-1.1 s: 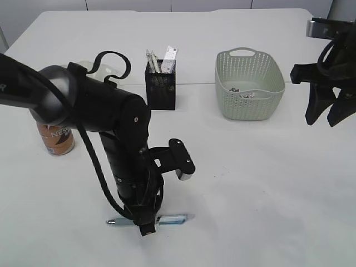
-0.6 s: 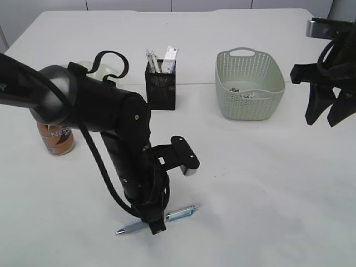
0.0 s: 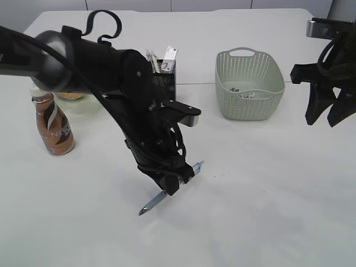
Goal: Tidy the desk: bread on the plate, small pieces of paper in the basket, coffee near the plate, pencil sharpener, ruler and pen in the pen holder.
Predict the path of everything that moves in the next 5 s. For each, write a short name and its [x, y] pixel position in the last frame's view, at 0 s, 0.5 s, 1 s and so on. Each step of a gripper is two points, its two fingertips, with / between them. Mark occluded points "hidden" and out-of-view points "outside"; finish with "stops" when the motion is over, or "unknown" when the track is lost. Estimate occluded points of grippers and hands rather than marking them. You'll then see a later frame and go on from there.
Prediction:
light blue pen: [171, 188] [149, 161] [131, 130] [127, 84] [146, 32] [165, 36] [165, 41] [165, 49] [166, 54] [167, 56] [169, 66]
robot's left gripper: [174, 191]/[176, 193] [131, 181]/[133, 181] [133, 135]/[135, 136] [128, 83]/[131, 83] [151, 33]/[153, 34] [170, 38]/[172, 38] [166, 45]/[169, 45] [169, 50]/[171, 51] [170, 55]/[172, 55] [172, 57]/[174, 57] [168, 57]/[175, 58]

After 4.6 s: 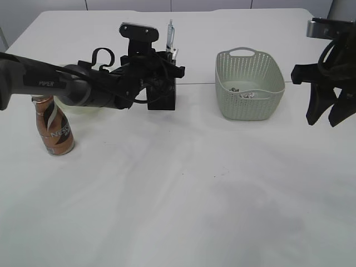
light blue pen: [167, 56] [169, 69] [171, 78] stops
robot's left gripper: [171, 57]/[174, 57] [166, 57]/[175, 58] [155, 47]/[167, 48] [119, 22]/[133, 25] [23, 28]/[41, 34] [10, 9]/[29, 9] outside stops
robot's right gripper: [310, 121]/[330, 122] [311, 121]/[330, 122] [307, 116]/[326, 117] [304, 72]/[322, 74] [305, 17]/[337, 24] outside outside outside stops

